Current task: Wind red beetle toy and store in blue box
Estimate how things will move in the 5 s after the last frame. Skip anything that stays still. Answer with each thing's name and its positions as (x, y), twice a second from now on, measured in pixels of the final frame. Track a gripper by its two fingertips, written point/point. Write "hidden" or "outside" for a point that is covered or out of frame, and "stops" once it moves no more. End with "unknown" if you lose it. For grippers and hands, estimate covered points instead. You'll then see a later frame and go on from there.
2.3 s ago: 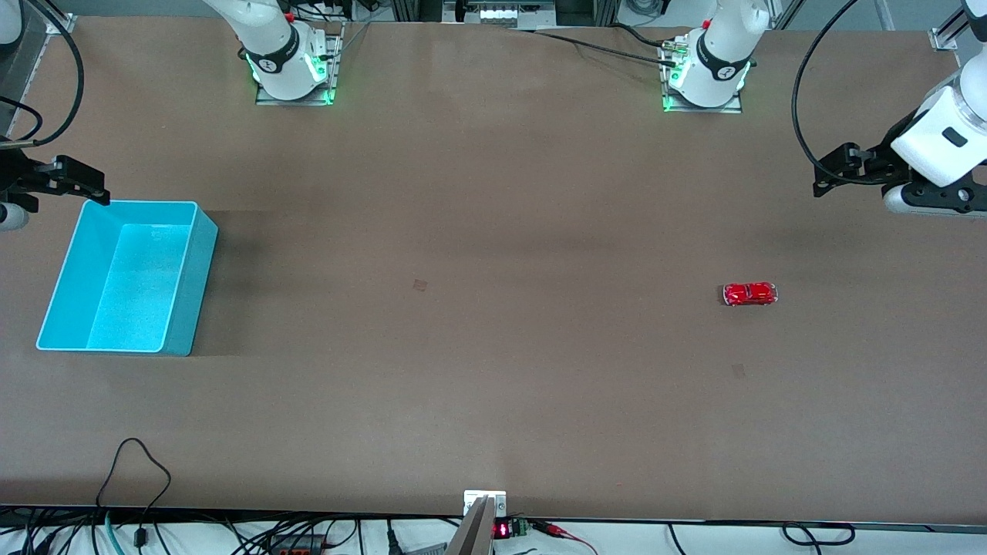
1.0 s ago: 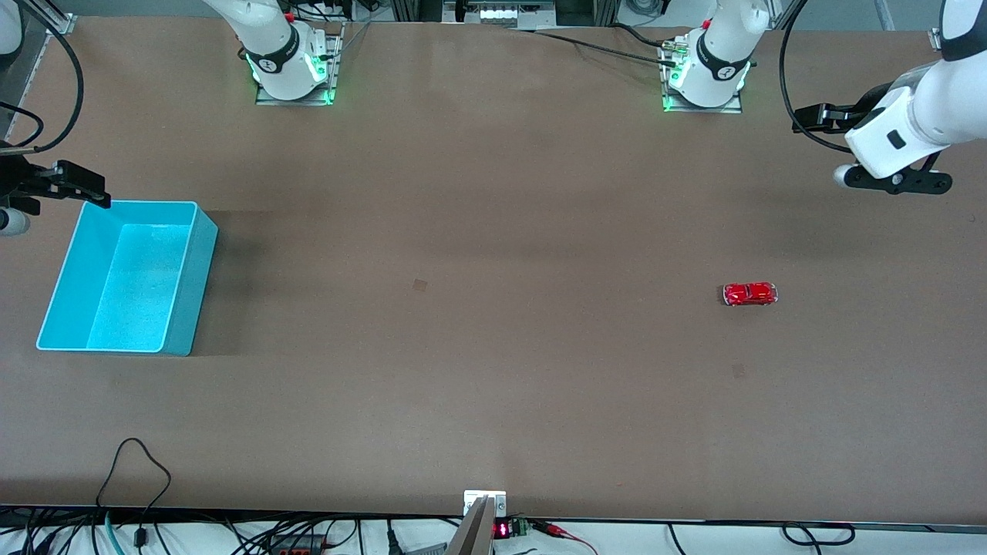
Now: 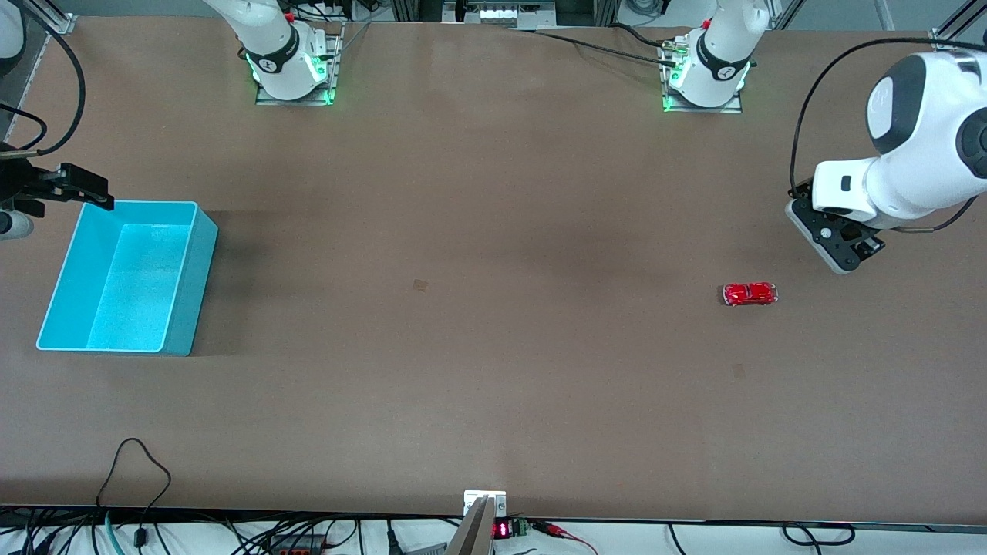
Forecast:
red beetle toy car: (750, 293) (750, 293) (750, 293) (750, 293) (770, 293) (792, 293) (807, 293) (771, 293) (633, 292) (442, 290) (278, 287)
robot's left gripper: (794, 213)/(827, 252) (782, 252)/(797, 294) (759, 269)/(767, 309) (749, 272)/(754, 308) (748, 283)/(750, 301) (770, 282)/(773, 300) (814, 283)/(817, 300) (819, 276)/(827, 309) (842, 241)/(856, 285) (861, 217)/(881, 265) (813, 189)/(844, 238)

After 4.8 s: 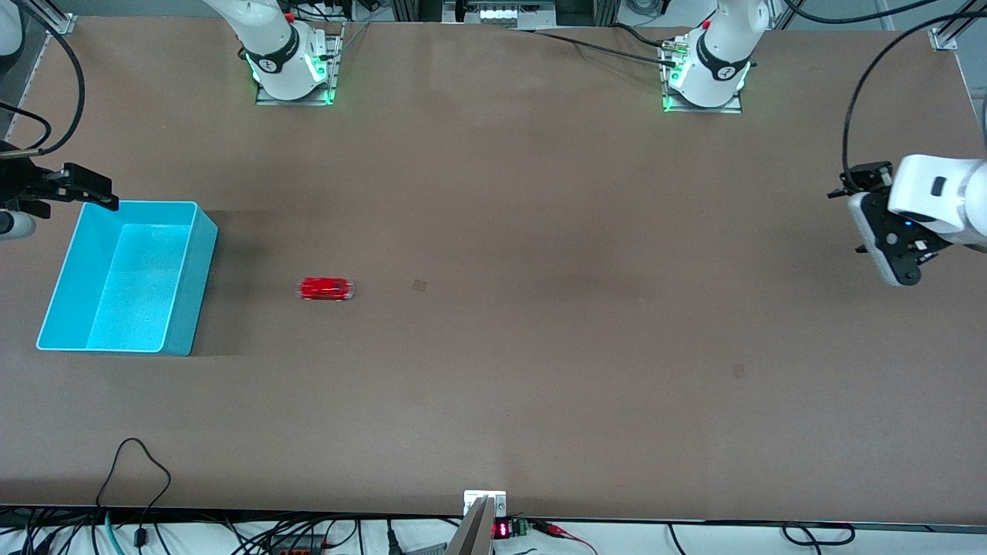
red beetle toy car: (325, 288) (233, 285) stops
robot's left gripper: (832, 194)/(858, 243) (803, 181)/(840, 228) (784, 178)/(841, 204) (822, 194)/(884, 197) (817, 185)/(877, 189) stops
robot's right gripper: (51, 212)/(113, 205) (51, 212)/(113, 205) (58, 215)/(119, 208) (88, 230)/(144, 222) (144, 254)/(194, 244) (168, 273)/(214, 256) (187, 291)/(212, 252) (210, 306)/(217, 265) (223, 306)/(229, 266) (236, 307)/(242, 269) (238, 302)/(243, 275)

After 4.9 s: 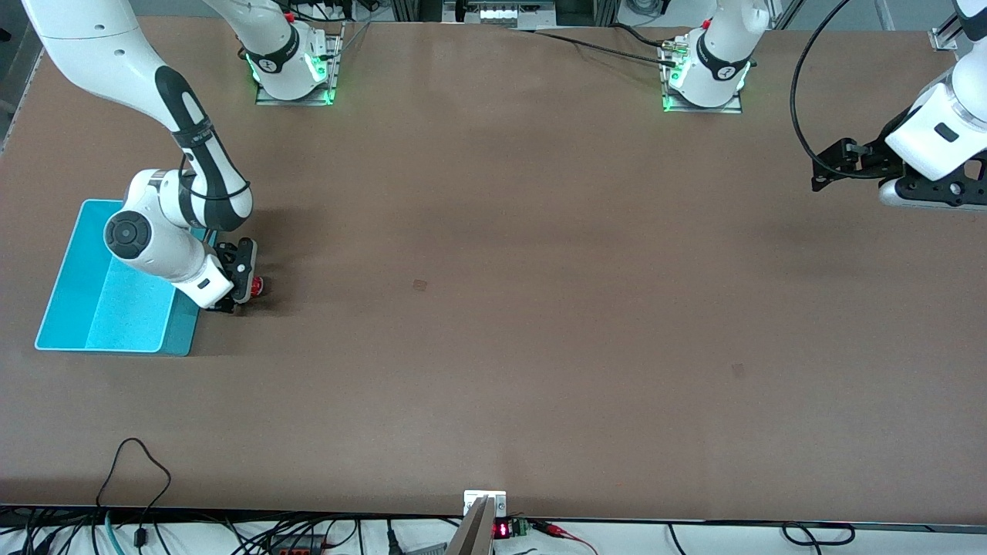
red beetle toy car: (236, 285) (251, 294) (266, 302) (255, 304) (206, 298) (148, 283) (119, 270) (128, 268) (135, 268) (149, 261) (155, 255)
robot's right gripper: (238, 304)/(243, 273) (240, 299)/(243, 280) (260, 307)/(266, 288) (262, 316)/(277, 299) (207, 304)/(229, 294) (130, 294)/(154, 290) (102, 277)/(126, 276) (114, 278)/(137, 277) (124, 276)/(146, 276) (138, 269)/(159, 269) (144, 263)/(165, 263)

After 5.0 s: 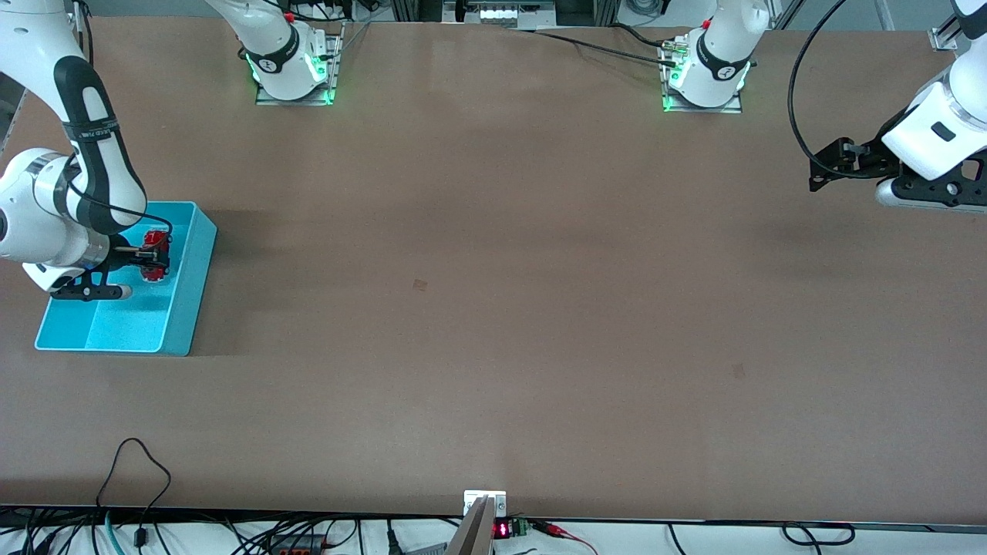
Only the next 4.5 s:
robot's right gripper: (145, 263)/(165, 263) (149, 259)/(169, 259) (152, 258)/(172, 258) (151, 258)/(173, 258) (137, 259)/(176, 260) (99, 267)/(143, 268) (45, 257)/(99, 255) (28, 221)/(89, 213) (54, 214)/(115, 202) (55, 195)/(116, 189)

